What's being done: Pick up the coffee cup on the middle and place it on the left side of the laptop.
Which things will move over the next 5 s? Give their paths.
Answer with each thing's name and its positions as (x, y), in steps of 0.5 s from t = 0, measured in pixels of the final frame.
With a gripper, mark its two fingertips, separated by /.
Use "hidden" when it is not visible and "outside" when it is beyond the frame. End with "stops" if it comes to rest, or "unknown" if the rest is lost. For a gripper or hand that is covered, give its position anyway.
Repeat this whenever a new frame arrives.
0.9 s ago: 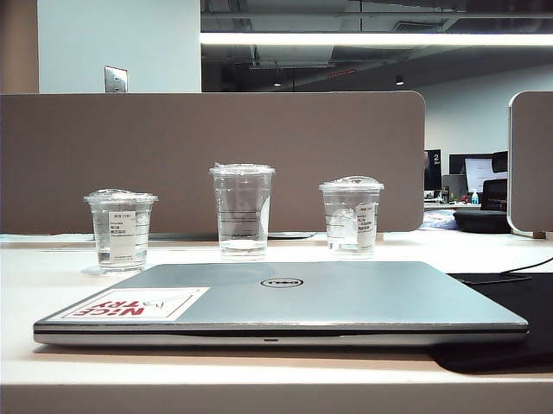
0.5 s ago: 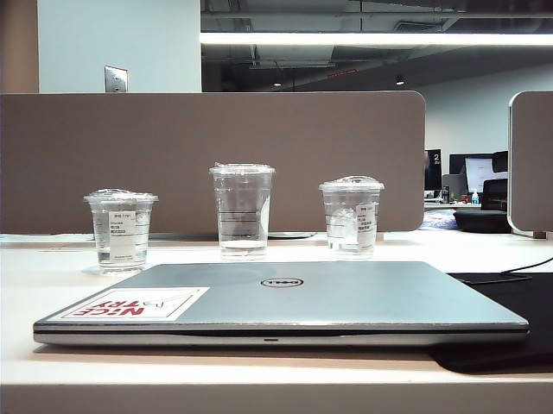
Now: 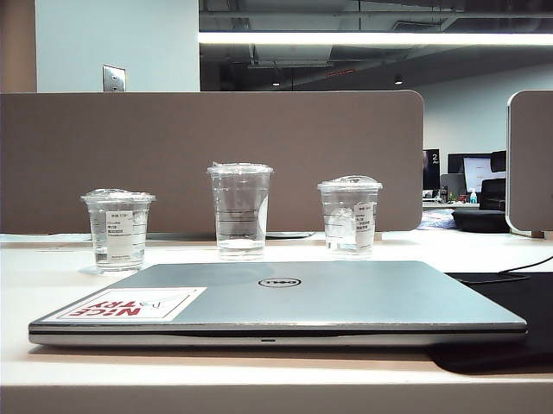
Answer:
tall clear plastic cup with lid: (242, 212) (242, 212) (242, 212) (242, 212) (249, 211) (259, 211) (262, 211) (274, 211) (276, 211) (271, 191) (235, 153)
robot's left gripper: outside (111, 133)/(140, 122) (198, 231)/(240, 220) (218, 238)/(258, 230) (226, 251)/(265, 244) (243, 243)/(278, 237) (247, 239)/(281, 239) (261, 227)/(293, 227) (268, 232)/(294, 233) (273, 212)/(297, 210) (241, 174)/(265, 170)

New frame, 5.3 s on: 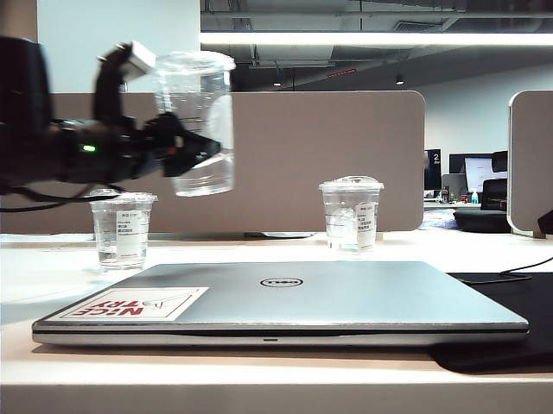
tall clear plastic cup with lid: (198, 123) (84, 160) (64, 201) (65, 225) stops
robot's left gripper: (198, 149)/(227, 146) (63, 190)/(104, 189) (50, 246)/(93, 245) (33, 255)/(94, 254) (7, 189)/(69, 183) (33, 85)/(35, 83) outside outside outside outside outside

